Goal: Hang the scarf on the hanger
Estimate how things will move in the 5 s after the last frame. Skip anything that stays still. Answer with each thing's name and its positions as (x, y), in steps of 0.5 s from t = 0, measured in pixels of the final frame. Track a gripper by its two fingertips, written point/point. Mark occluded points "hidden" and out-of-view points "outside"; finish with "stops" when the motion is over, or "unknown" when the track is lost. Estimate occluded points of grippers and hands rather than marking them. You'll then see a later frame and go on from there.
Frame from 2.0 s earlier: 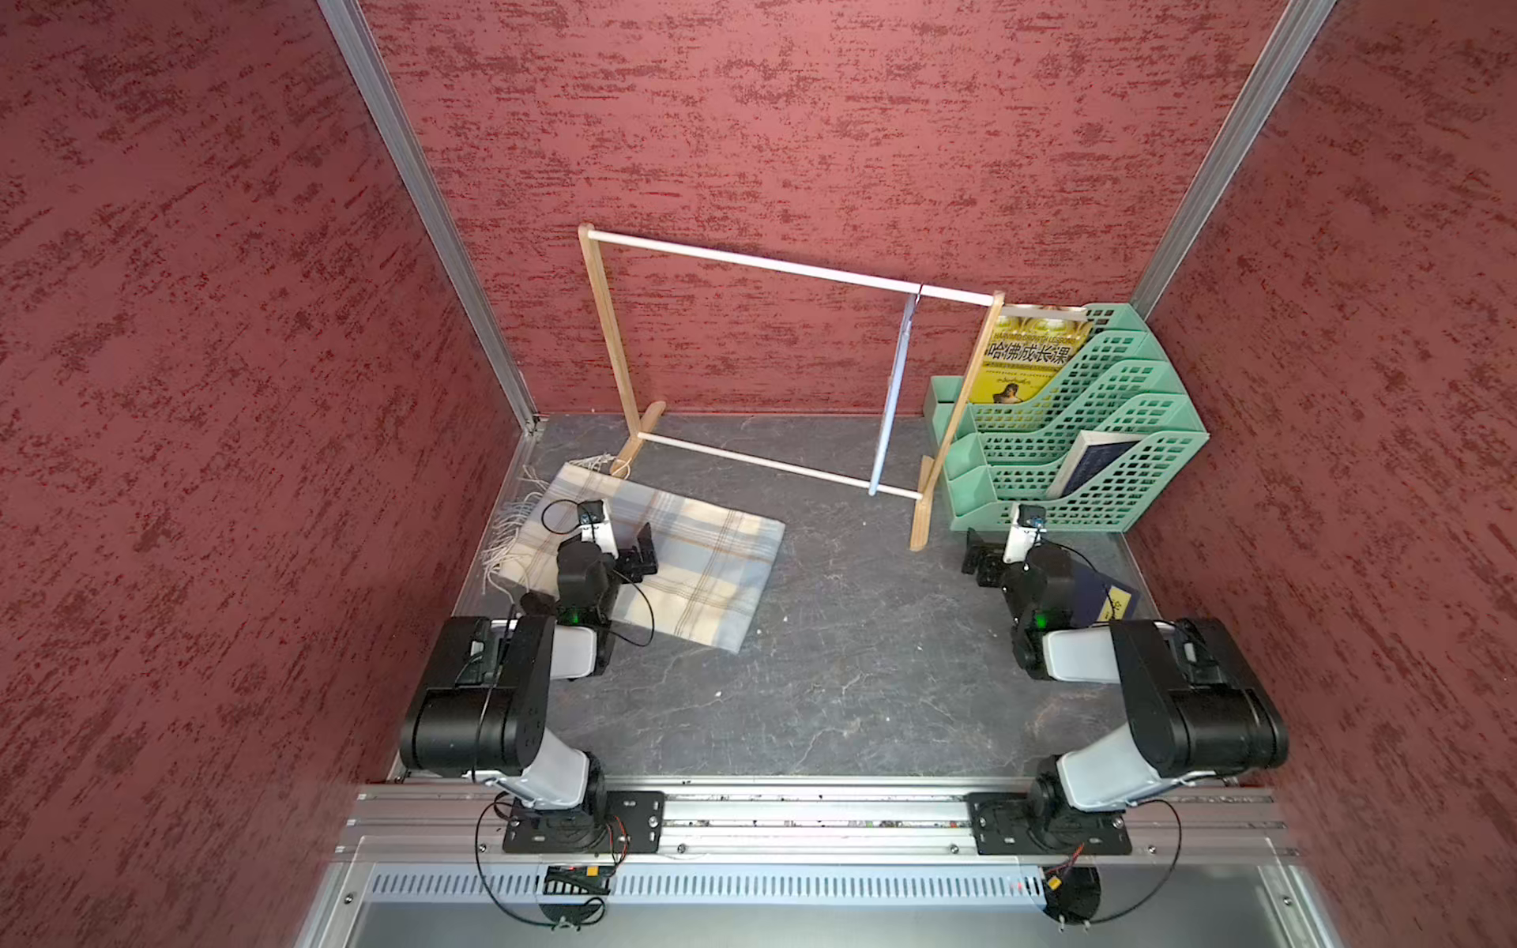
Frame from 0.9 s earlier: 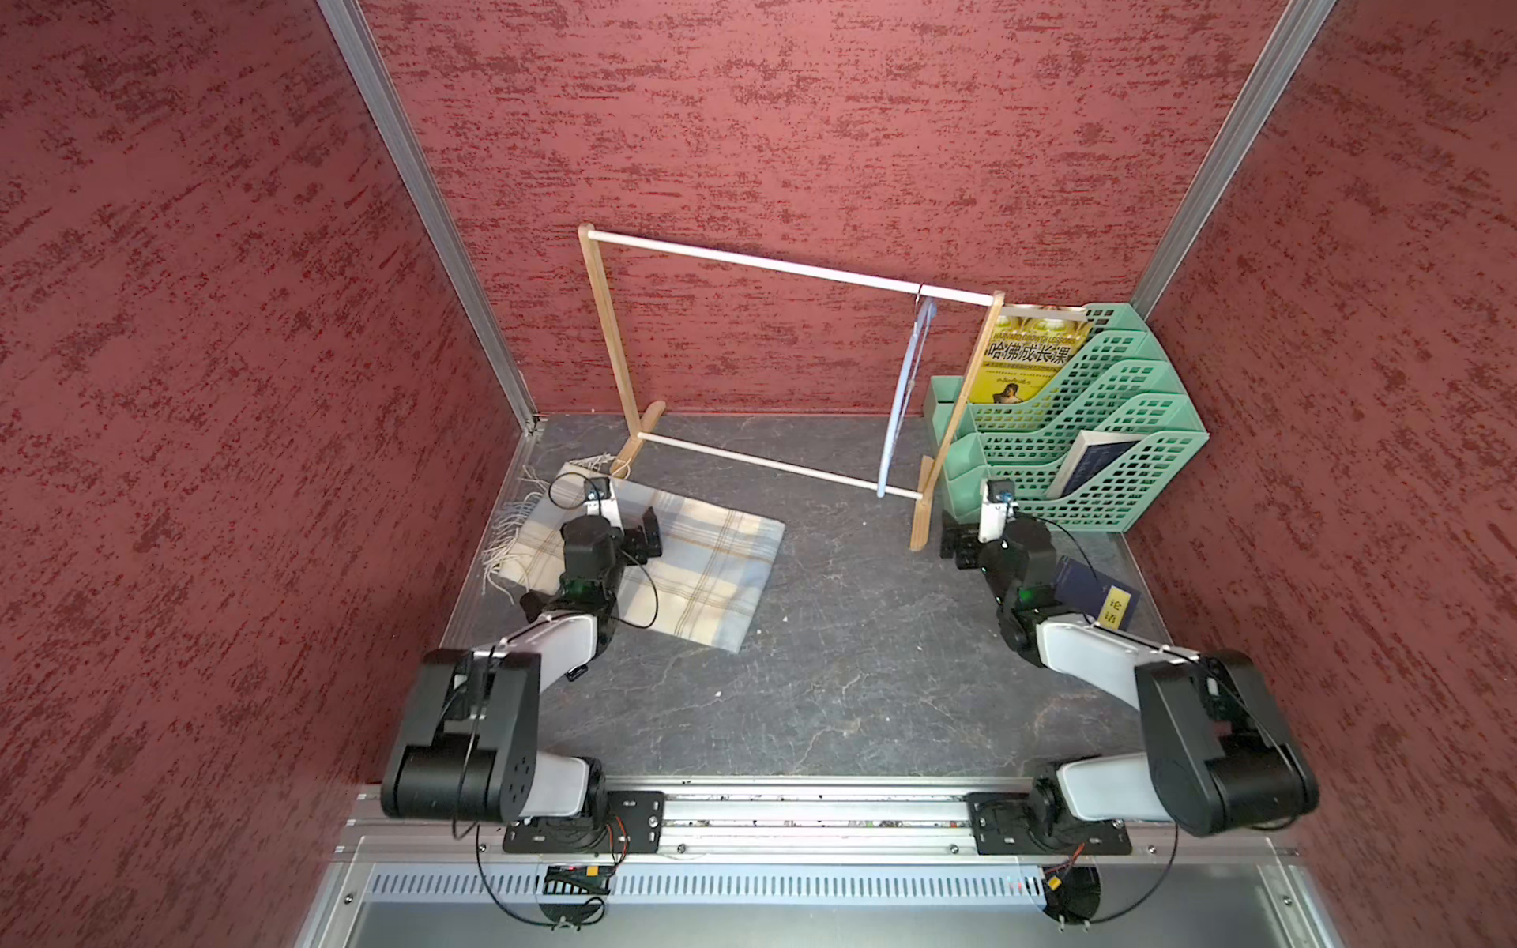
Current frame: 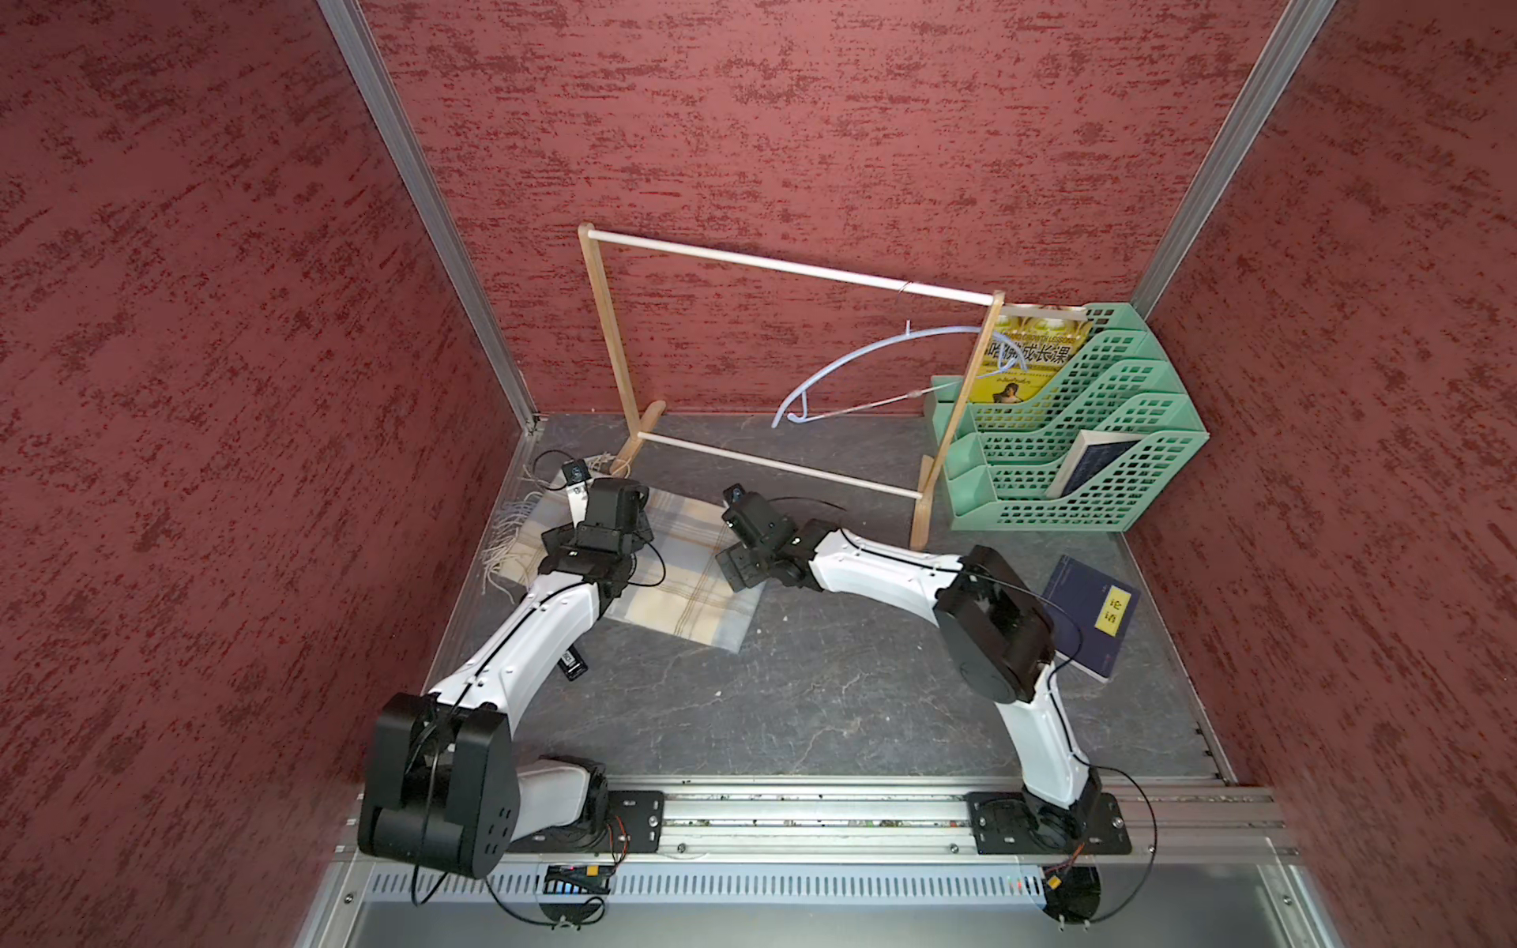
plaid fringed scarf: (642, 557) (642, 559) (694, 585) (747, 610) (775, 621) (777, 628) (783, 650) stops
robot's left gripper: (563, 534)/(623, 513) (563, 541)/(622, 519) (578, 538)/(637, 520) (650, 566)/(704, 555) (693, 570)/(745, 560) (704, 604)/(758, 593) (675, 634)/(730, 621) (670, 591)/(725, 587) (686, 533)/(745, 531) (698, 535)/(754, 536) (702, 536)/(758, 538)
robot's right gripper: (732, 559)/(777, 533) (718, 577)/(760, 551) (770, 606)/(817, 583) (835, 640)/(887, 621) (869, 655)/(925, 641) (875, 641)/(932, 630) (891, 648)/(949, 643) (890, 628)/(950, 618) (880, 493)/(953, 477) (831, 433)/(896, 416) (841, 431)/(883, 425)

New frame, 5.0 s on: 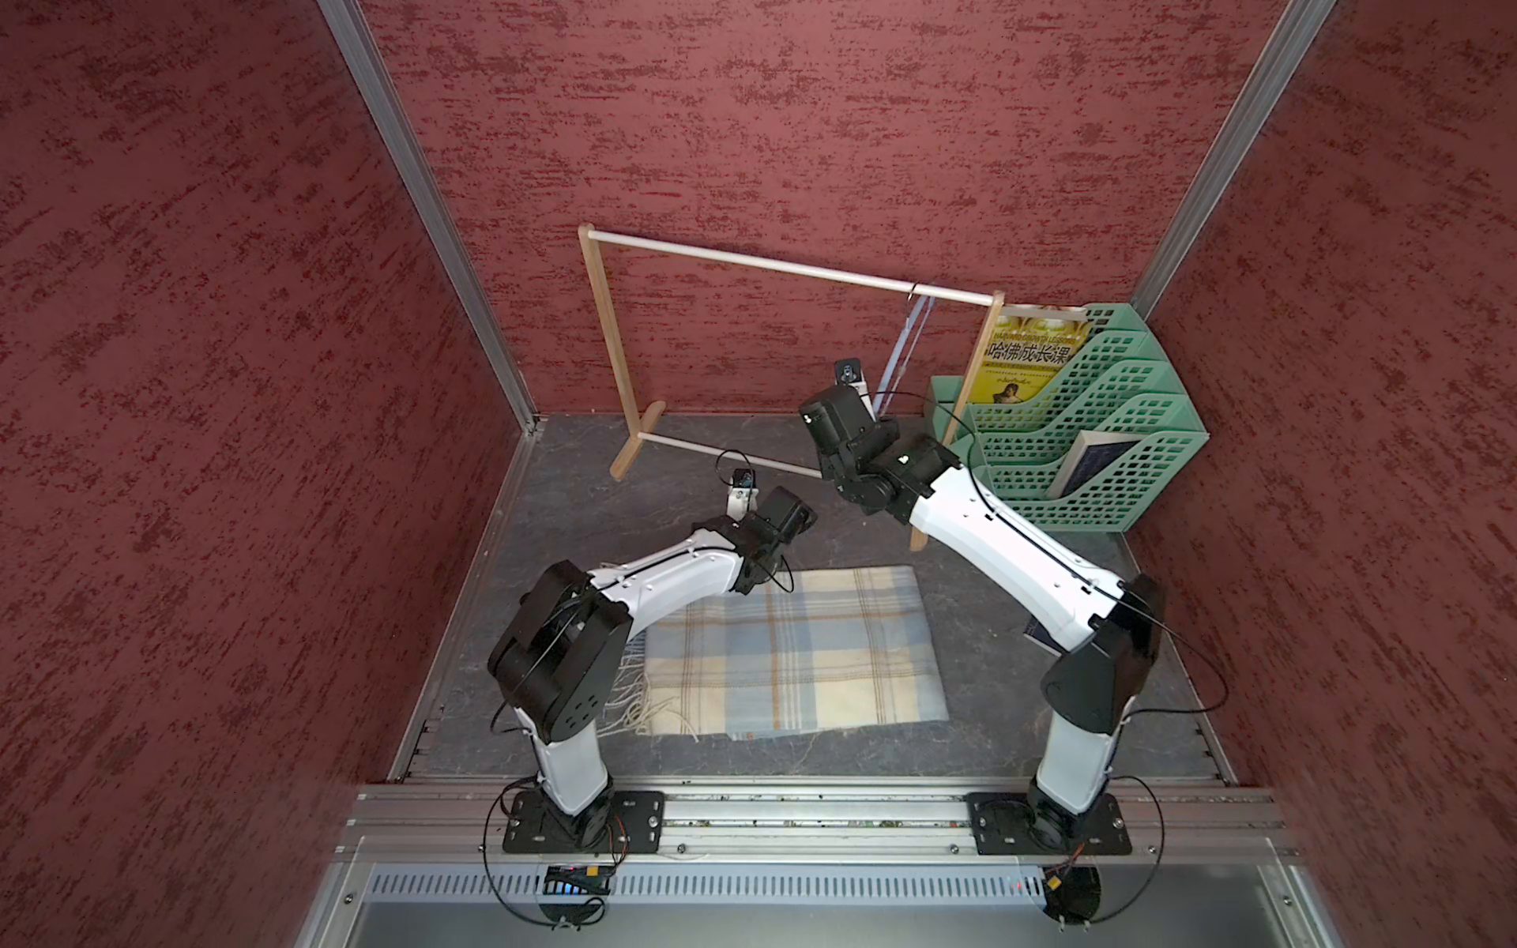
light blue hanger: (894, 379) (892, 382) (895, 384) (899, 384) (894, 382) (892, 382) (894, 381) (881, 374) (834, 412) (799, 401) (799, 388)
robot's left gripper: (702, 536)/(758, 538) (704, 539)/(759, 541) (704, 541)/(759, 543) (704, 545)/(758, 547) (705, 543)/(760, 546) (706, 543)/(761, 546) (706, 537)/(761, 540) (709, 508)/(767, 509) (697, 464)/(767, 464) (757, 478)/(820, 469) (748, 427)/(792, 403)
robot's right gripper: (841, 431)/(883, 425) (864, 442)/(895, 439) (878, 446)/(898, 445) (889, 457)/(903, 456) (893, 454)/(907, 454) (899, 453)/(905, 453) (902, 455)/(909, 455) (900, 442)/(907, 441) (874, 497)/(880, 495) (841, 479)/(846, 476) (848, 469)/(853, 467)

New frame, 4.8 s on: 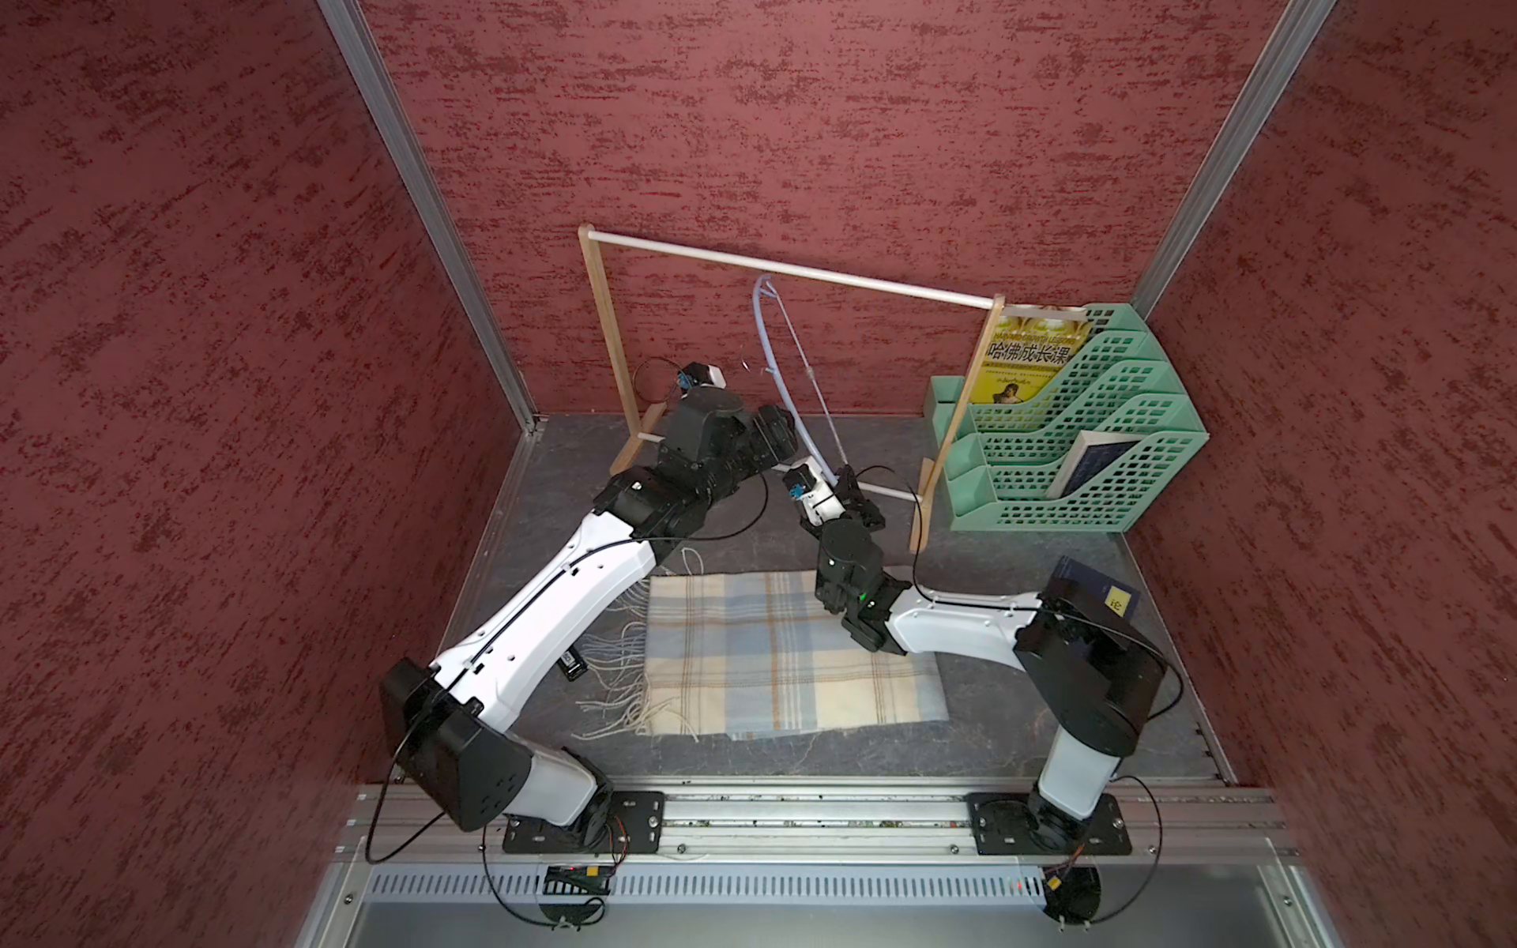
light blue hanger: (796, 386) (804, 391) (801, 393) (801, 395) (801, 396) (801, 398) (803, 397) (799, 397) (779, 414) (803, 529) (797, 622)
robot's left gripper: (744, 440)/(792, 417) (781, 427)/(823, 406) (789, 413)/(817, 399) (784, 401)/(803, 392) (782, 398)/(798, 390) (786, 403)/(798, 398) (782, 401)/(796, 394) (788, 396)/(793, 393) (786, 407)/(791, 405) (798, 493)/(805, 493) (776, 616)/(782, 614)
robot's right gripper: (845, 470)/(851, 468) (848, 474)/(853, 472) (845, 477)/(850, 475) (843, 480)/(849, 478) (843, 480)/(849, 479) (843, 481)/(849, 479) (843, 481)/(849, 479) (839, 482)/(848, 479) (851, 530)/(911, 507) (915, 590)/(976, 585) (929, 637)/(983, 643)

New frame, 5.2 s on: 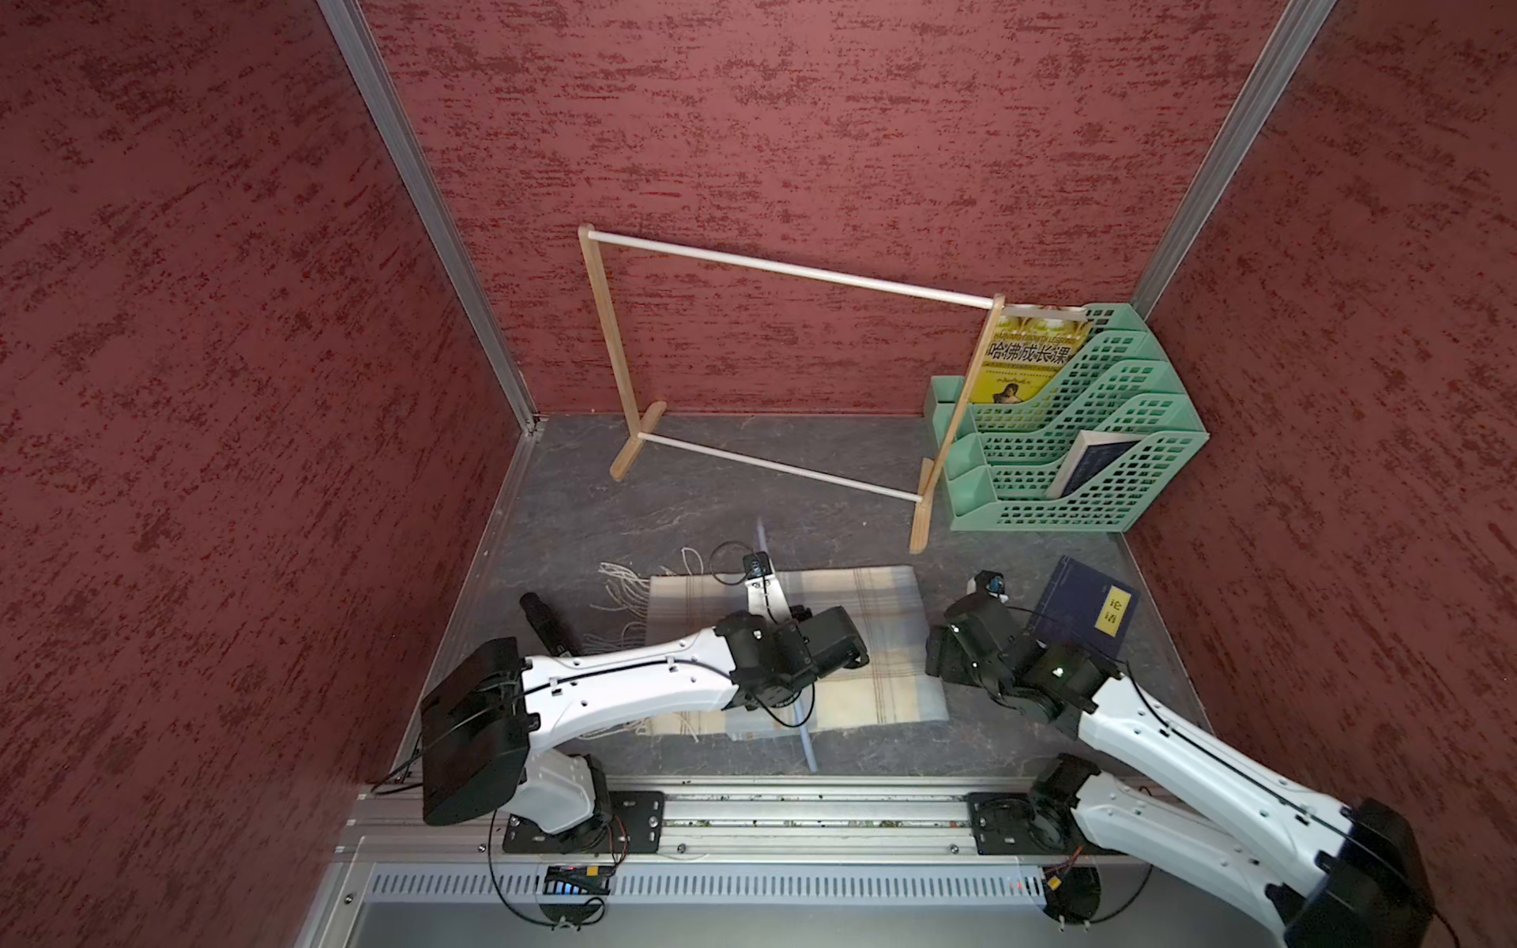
plaid fringed scarf: (785, 654) (785, 654) (785, 654) (785, 654) (781, 654) (763, 654) (740, 656) (737, 656) (737, 654) (744, 653) (752, 648)
light blue hanger: (785, 642) (817, 629) (814, 638) (811, 642) (807, 640) (792, 640) (789, 640) (789, 638) (792, 638) (804, 634) (816, 631)
robot's left gripper: (777, 618)/(783, 617) (810, 606)/(817, 605) (806, 612)/(813, 611) (803, 614)/(810, 613) (793, 617)/(799, 616) (765, 629)/(771, 628) (766, 626)/(772, 625) (768, 620)/(774, 619) (769, 620)/(774, 619) (788, 611)/(794, 611) (797, 606)/(803, 605)
robot's right gripper: (928, 642)/(981, 650) (921, 638)/(972, 646) (923, 636)/(973, 644) (907, 640)/(954, 646) (905, 639)/(907, 639) (851, 620)/(853, 620) (774, 647)/(775, 647) (772, 644)/(789, 636) (823, 668)/(840, 658) (801, 674)/(802, 674) (813, 660)/(822, 655)

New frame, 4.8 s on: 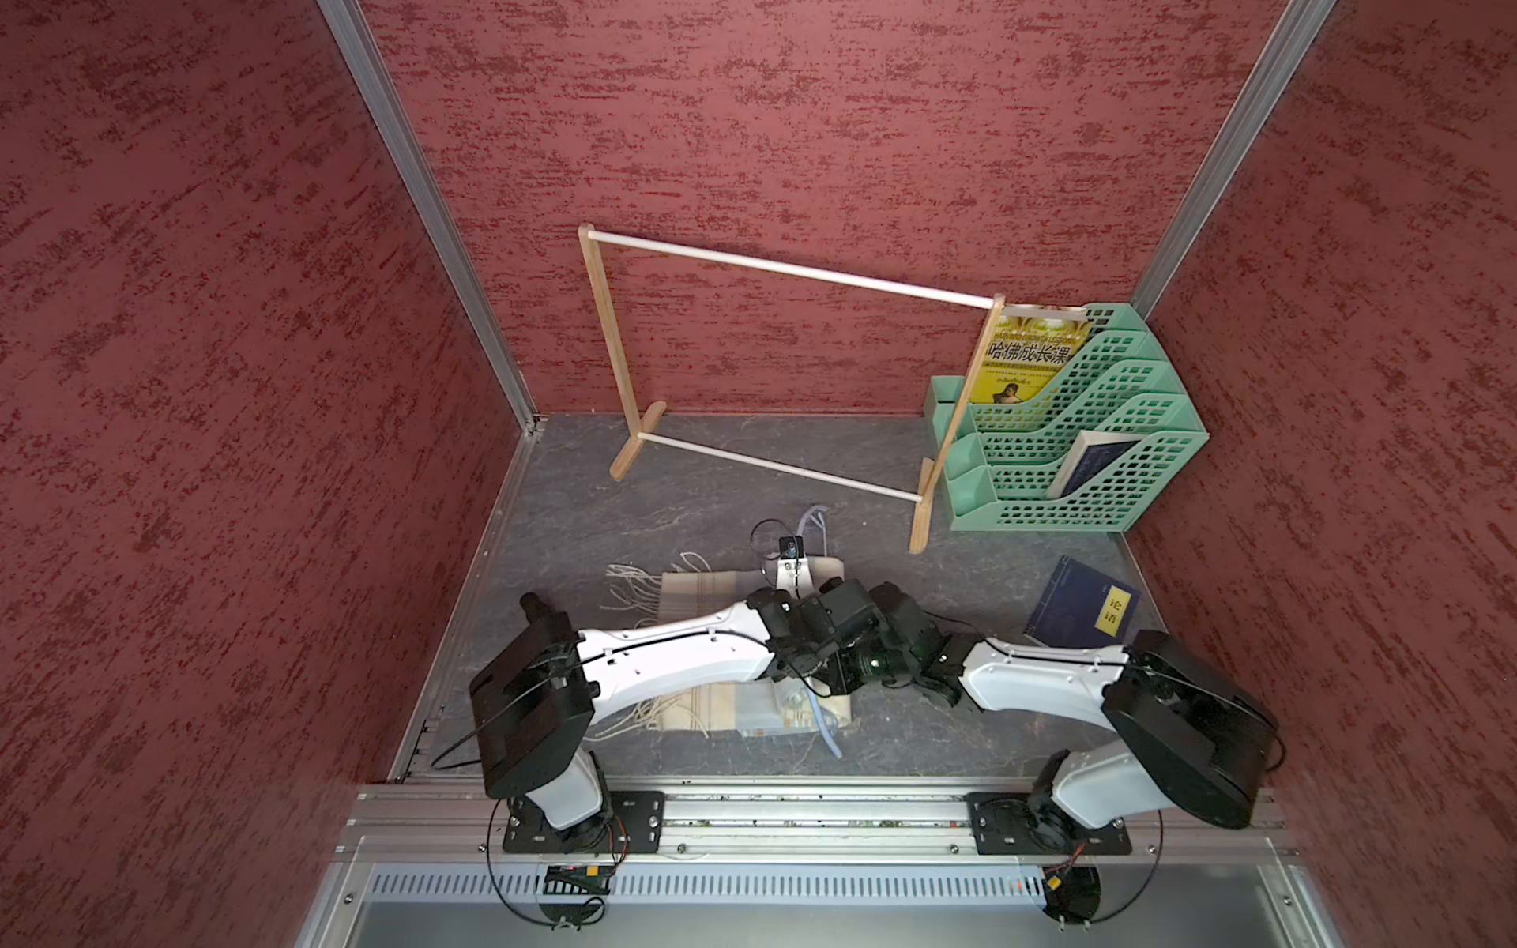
plaid fringed scarf: (749, 649) (757, 645) (774, 638) (781, 635) (784, 635) (787, 635) (791, 635) (793, 635) (802, 633) (812, 631) (825, 632)
light blue hanger: (813, 633) (823, 627) (843, 619) (853, 616) (855, 616) (858, 616) (864, 616) (866, 616) (874, 616) (894, 618) (924, 615)
robot's left gripper: (795, 608)/(801, 608) (804, 602)/(810, 602) (827, 591)/(833, 591) (835, 590)/(841, 591) (837, 592)/(843, 593) (840, 591)/(846, 592) (842, 591)/(848, 591) (834, 589)/(862, 592) (827, 553)/(895, 569) (753, 572)/(819, 574) (810, 600)/(868, 601)
robot's right gripper: (798, 666)/(799, 665) (873, 667)/(893, 661) (868, 705)/(895, 691) (838, 730)/(863, 711) (838, 715)/(863, 704) (850, 705)/(866, 700) (862, 699)/(872, 696) (868, 697)/(874, 696) (875, 698)/(882, 696) (897, 699)/(904, 699) (915, 698)/(922, 698)

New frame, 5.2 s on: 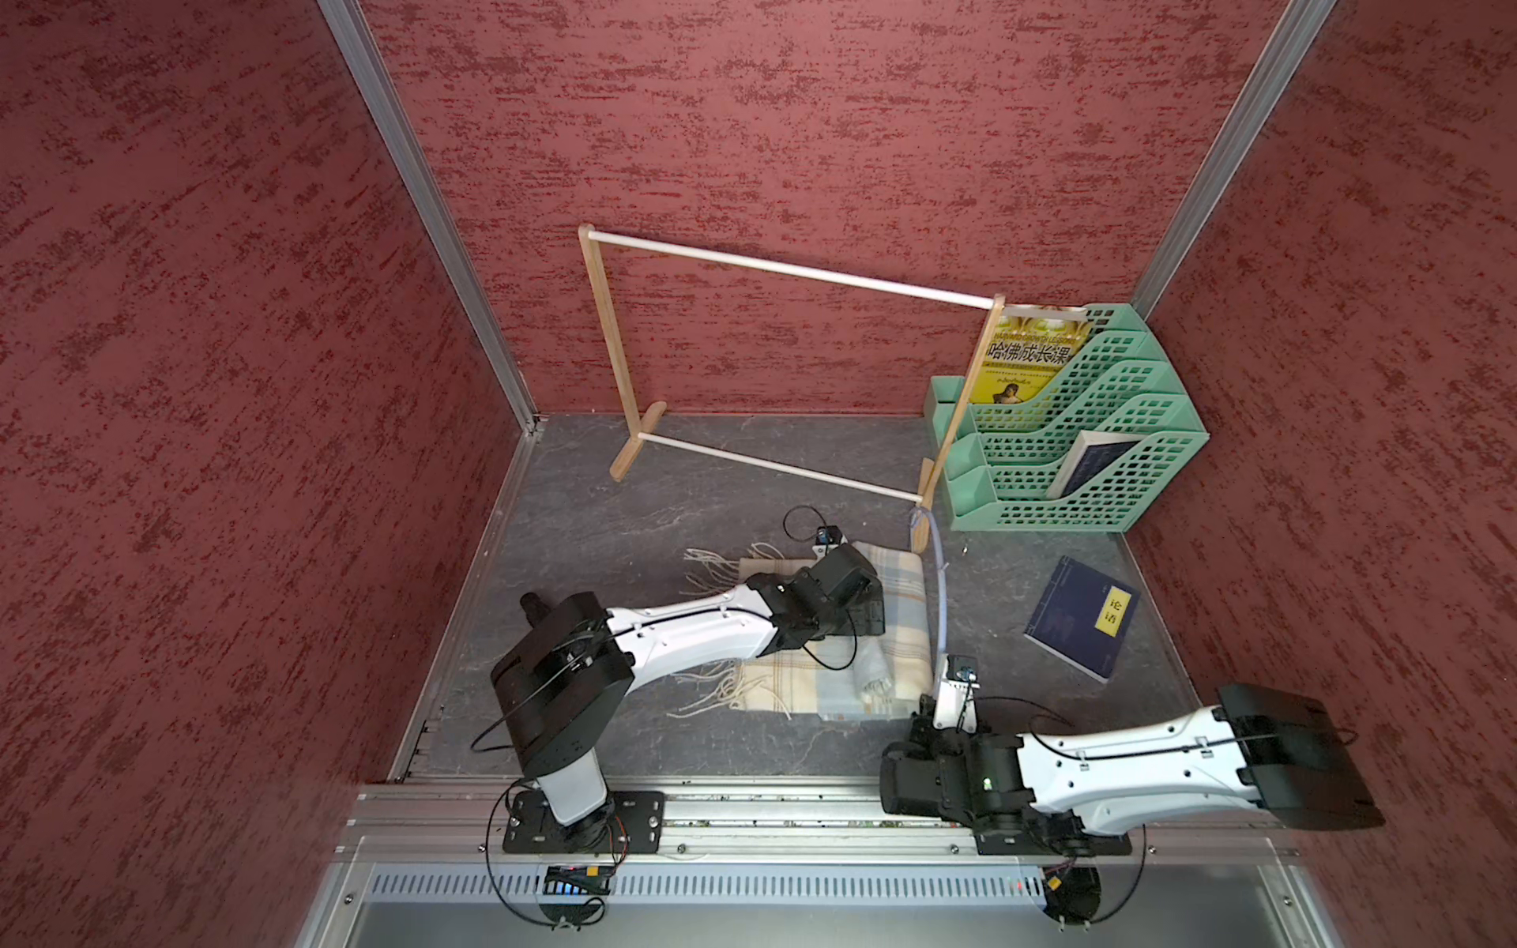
plaid fringed scarf: (830, 633) (830, 635) (825, 635) (791, 634) (755, 644) (742, 643) (728, 650) (709, 652) (735, 636) (784, 607) (771, 613)
light blue hanger: (934, 614) (932, 614) (925, 614) (878, 615) (840, 619) (826, 605) (799, 608) (776, 606) (803, 594) (863, 576) (843, 576)
robot's left gripper: (826, 606)/(882, 607) (849, 616)/(902, 614) (868, 612)/(868, 612) (843, 582)/(845, 582) (809, 569)/(811, 569) (794, 567)/(796, 567) (759, 569)/(761, 569) (716, 604)/(718, 604) (685, 628)/(686, 627) (741, 570)/(742, 570) (735, 588)/(736, 588)
robot's right gripper: (922, 699)/(929, 700) (917, 699)/(924, 700) (915, 699)/(922, 700) (875, 701)/(881, 699) (852, 697)/(859, 695) (845, 683)/(850, 681) (823, 690)/(828, 687) (809, 691)/(814, 688) (827, 672)/(832, 670) (875, 660)/(881, 659) (867, 660)/(873, 660)

